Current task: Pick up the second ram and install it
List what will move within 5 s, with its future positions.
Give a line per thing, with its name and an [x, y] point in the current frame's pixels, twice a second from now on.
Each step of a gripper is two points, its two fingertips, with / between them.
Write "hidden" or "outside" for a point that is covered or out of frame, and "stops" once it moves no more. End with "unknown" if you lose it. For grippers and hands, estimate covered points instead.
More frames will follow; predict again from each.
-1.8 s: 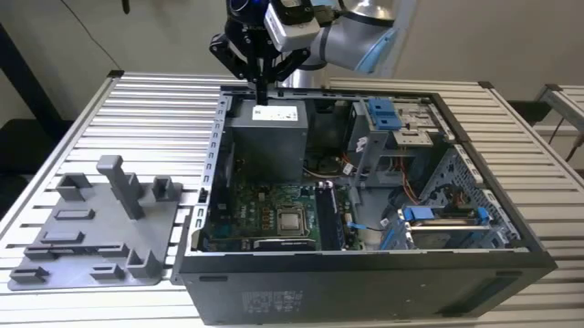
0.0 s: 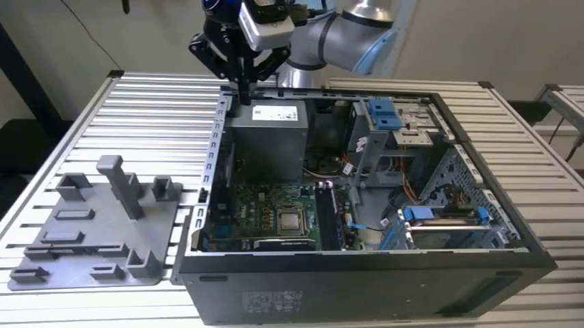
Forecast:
gripper: [243, 87]/[242, 87] [236, 87]/[236, 87] [232, 87]/[231, 87] [229, 87]/[228, 87] [225, 88]/[225, 88] [220, 88]/[220, 88] [216, 88]/[216, 88] [212, 88]/[211, 88] [206, 88]/[206, 88] [200, 89]/[199, 89] [191, 89]/[191, 89]

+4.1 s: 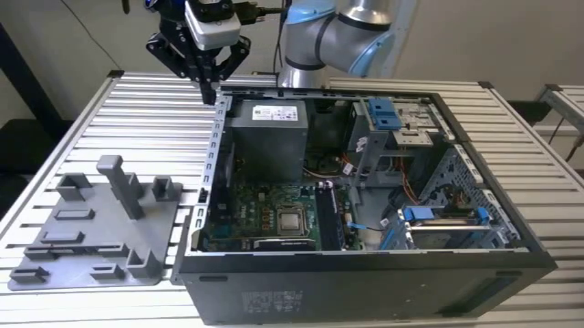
gripper: [205, 89]/[204, 89] [198, 89]/[198, 89] [189, 89]/[188, 89] [178, 90]/[178, 90] [168, 90]/[167, 90] [158, 91]/[157, 91] [149, 91]/[148, 91] [139, 92]/[139, 92] [129, 92]/[128, 92] [116, 93]/[115, 93] [105, 93]/[105, 93]

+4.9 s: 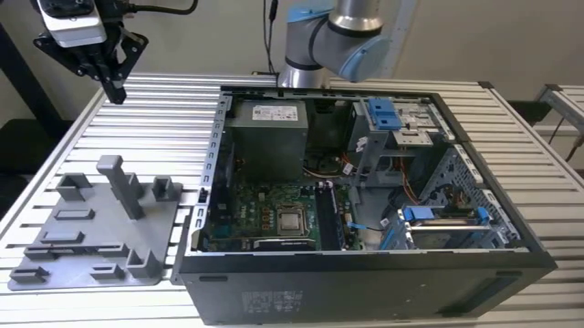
gripper: [107, 93]/[107, 93] [97, 94]/[96, 94] [87, 94]/[86, 94] [78, 94]/[78, 94] [70, 95]/[69, 95] [60, 95]/[60, 95] [56, 96]/[55, 95] [55, 96]/[55, 96] [53, 101]/[53, 101] [49, 109]/[49, 109] [46, 116]/[45, 116]

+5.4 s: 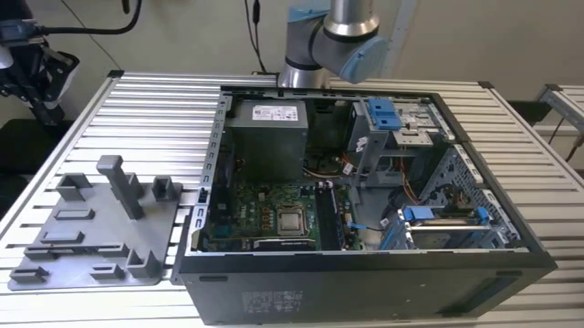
gripper: [44, 121]/[43, 121] [42, 131]/[42, 131] [39, 141]/[38, 141] [36, 149]/[35, 149] [34, 155]/[33, 155] [32, 161]/[31, 161] stops

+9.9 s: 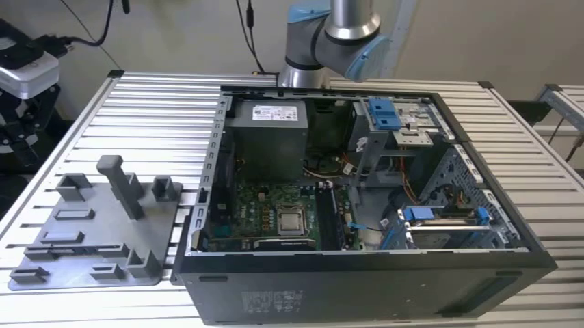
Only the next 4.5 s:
gripper: [24, 165]/[23, 165] [23, 166]/[22, 166] [23, 166]/[22, 167] [25, 167]/[25, 168] [29, 169]/[28, 169] [32, 170]/[31, 171] [33, 172]/[33, 172] [35, 173]/[34, 174] stops

